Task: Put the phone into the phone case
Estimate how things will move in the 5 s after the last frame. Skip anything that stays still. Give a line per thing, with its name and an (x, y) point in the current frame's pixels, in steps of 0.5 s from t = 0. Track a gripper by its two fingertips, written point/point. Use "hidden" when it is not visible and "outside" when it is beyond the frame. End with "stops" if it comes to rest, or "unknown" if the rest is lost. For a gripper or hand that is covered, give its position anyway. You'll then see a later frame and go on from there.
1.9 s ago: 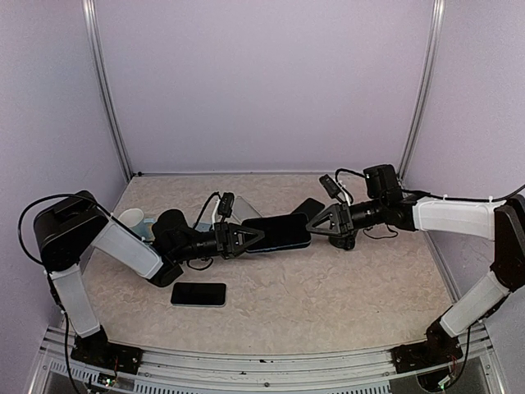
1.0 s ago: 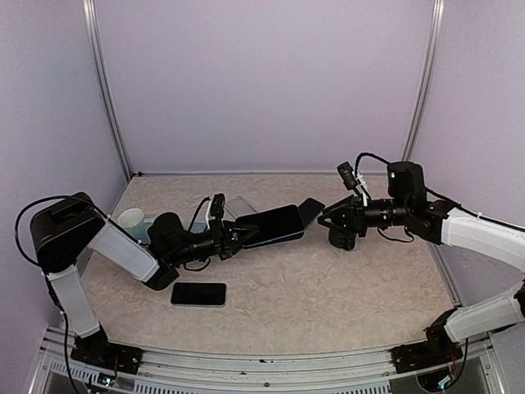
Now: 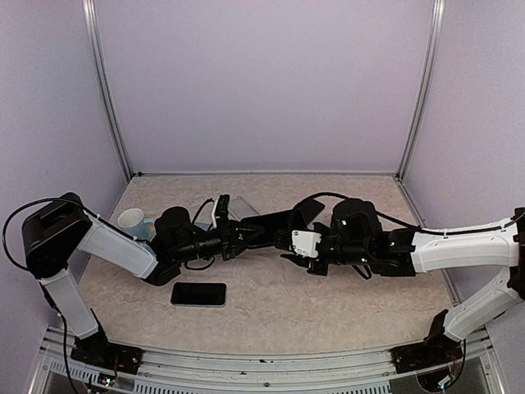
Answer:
black phone: (272, 227) (272, 227) (271, 226) (270, 226) (268, 225) (270, 226) (273, 227) (272, 228) (271, 230) (273, 233) (275, 238)
robot's right gripper: (282, 256)/(284, 242) (283, 255)/(285, 241) (277, 260)/(279, 246) (271, 259)/(275, 245) (275, 255)/(281, 239) (289, 248)/(294, 232) (282, 259)/(284, 242) (290, 257)/(293, 239) (301, 251)/(314, 217) (303, 221)/(326, 195) (304, 224)/(311, 214)

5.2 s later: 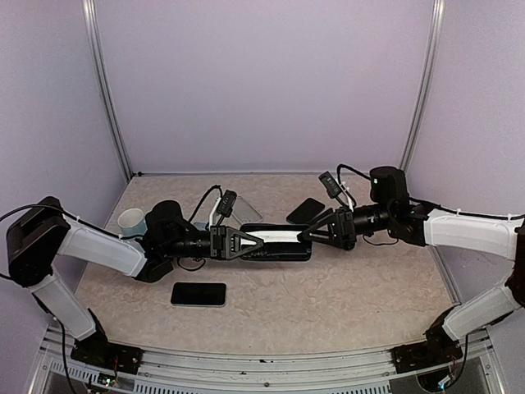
black phone: (276, 241) (276, 245) (277, 246) (277, 246) (277, 247) (280, 252) (281, 258) (282, 259) (283, 258) (282, 253) (278, 243)
black phone case: (276, 242) (276, 245) (277, 246) (277, 246) (277, 247) (280, 252) (281, 258) (282, 259) (283, 258) (282, 253) (278, 243)
robot's left gripper: (262, 243)/(262, 243) (262, 245)/(262, 245) (263, 246)/(262, 246) (264, 246)/(263, 247) (264, 247)/(264, 248) (266, 250)/(266, 251) (269, 256)/(269, 256) (269, 257)/(269, 257) (268, 255)/(269, 255) (271, 251)/(271, 252) (265, 245)/(265, 245)
robot's right gripper: (304, 235)/(305, 228) (310, 246)/(304, 240) (308, 246)/(304, 245) (305, 248)/(304, 248) (303, 245)/(302, 243) (302, 234)/(301, 232) (301, 244)/(301, 241) (303, 250)/(302, 247) (303, 249)/(303, 248) (309, 243)/(307, 243) (315, 234)/(313, 232)

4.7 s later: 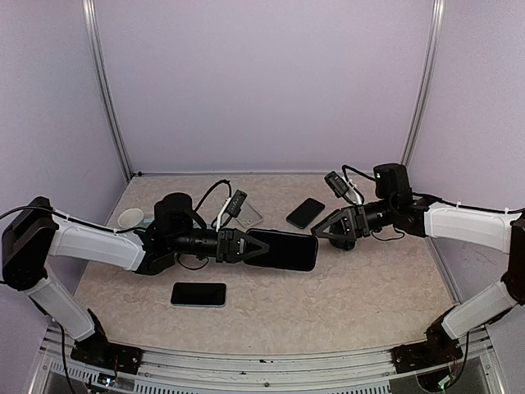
black phone: (281, 250) (275, 237) (272, 233) (273, 232) (273, 232) (271, 236) (270, 239) (271, 238) (271, 237) (273, 235) (273, 232)
black phone case: (281, 250) (275, 237) (272, 233) (273, 232) (273, 232) (271, 236) (270, 240) (271, 239) (271, 238) (273, 235) (273, 233)
robot's left gripper: (267, 248)/(268, 248) (262, 237)/(262, 237) (259, 233)/(260, 233) (260, 229)/(260, 229) (261, 232)/(261, 232) (258, 233)/(258, 234) (257, 240)/(257, 239) (260, 244)/(261, 243) (261, 239)/(262, 238) (261, 235)/(262, 233) (261, 232)/(262, 230)
robot's right gripper: (317, 233)/(313, 232) (314, 238)/(316, 236) (300, 248)/(301, 245) (299, 246)/(298, 246) (302, 250)/(301, 249) (310, 252)/(310, 244) (316, 251)/(324, 228) (311, 261)/(320, 223) (299, 278)/(305, 235) (296, 263)/(302, 232) (298, 243)/(300, 232)

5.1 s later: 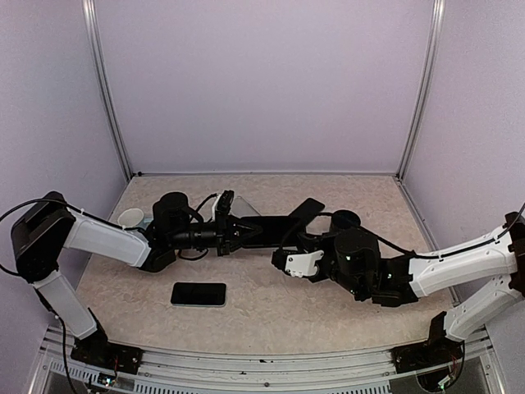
black phone: (272, 231) (270, 241) (269, 245) (275, 247) (280, 251) (281, 253) (282, 252) (283, 252) (290, 247) (304, 241) (298, 240)
black phone case: (272, 232) (270, 242) (269, 245) (275, 247) (280, 251) (281, 253) (282, 252) (283, 252) (290, 247) (304, 241) (298, 240)
robot's left gripper: (261, 233)/(261, 231) (258, 242)/(259, 240) (258, 244)/(259, 243) (265, 244)/(266, 244) (269, 250)/(270, 250) (271, 252)/(272, 252) (272, 252)/(274, 252) (271, 252)/(273, 251) (264, 241)/(270, 240) (239, 233)/(251, 226) (227, 232)/(241, 221)
robot's right gripper: (298, 244)/(300, 236) (290, 252)/(290, 252) (288, 272)/(296, 230) (287, 275)/(293, 232) (285, 272)/(292, 230) (279, 276)/(286, 235) (273, 272)/(280, 234) (273, 271)/(278, 238) (279, 265)/(285, 234) (293, 258)/(301, 229) (291, 262)/(296, 236)

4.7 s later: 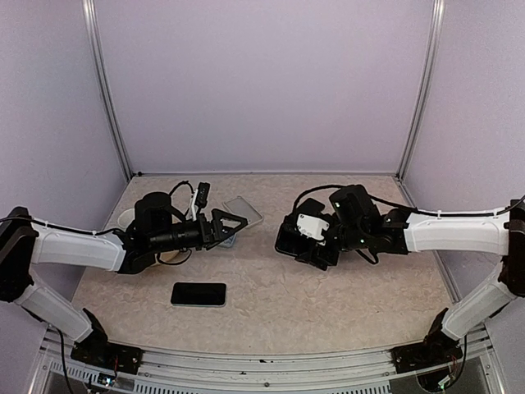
black phone: (308, 240) (292, 240) (276, 240) (273, 245) (274, 248) stops
black phone case: (308, 240) (292, 240) (276, 241) (273, 246) (274, 249) stops
robot's left gripper: (233, 230)/(246, 222) (223, 233)/(238, 222) (213, 232)/(227, 220) (212, 233)/(227, 221) (212, 234)/(227, 222) (212, 235)/(227, 223) (213, 237)/(228, 225) (212, 238)/(229, 227) (213, 242)/(230, 231) (214, 236)/(234, 227) (225, 227)/(242, 225)
robot's right gripper: (297, 258)/(305, 230) (283, 256)/(286, 232) (271, 254)/(272, 233) (271, 261)/(271, 242) (271, 262)/(271, 241) (269, 260)/(271, 236) (263, 231)/(270, 204) (274, 230)/(285, 203) (280, 227)/(296, 201) (283, 232)/(300, 208) (290, 229)/(309, 205)

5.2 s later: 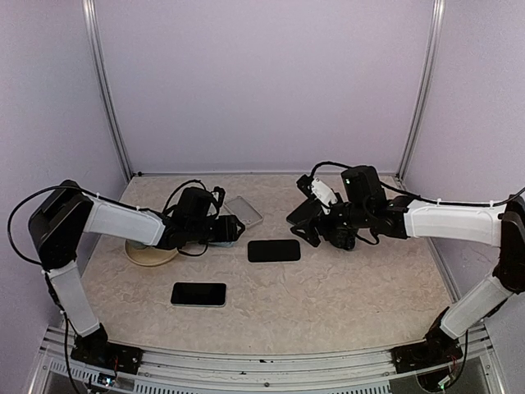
robot's left gripper: (226, 229)/(243, 228) (233, 211)/(251, 208) (226, 216)/(242, 214) (227, 216)/(241, 213) (228, 215)/(240, 214) (229, 215)/(238, 214) (223, 216)/(237, 215) (217, 216)/(237, 220) (219, 221)/(234, 233) (221, 231)/(231, 243) (226, 241)/(229, 245)
robot's right gripper: (293, 229)/(311, 206) (293, 229)/(312, 206) (293, 230)/(312, 207) (293, 230)/(312, 207) (293, 230)/(312, 207) (292, 230)/(312, 207) (292, 231)/(312, 207) (292, 231)/(311, 207) (290, 237)/(308, 211) stops

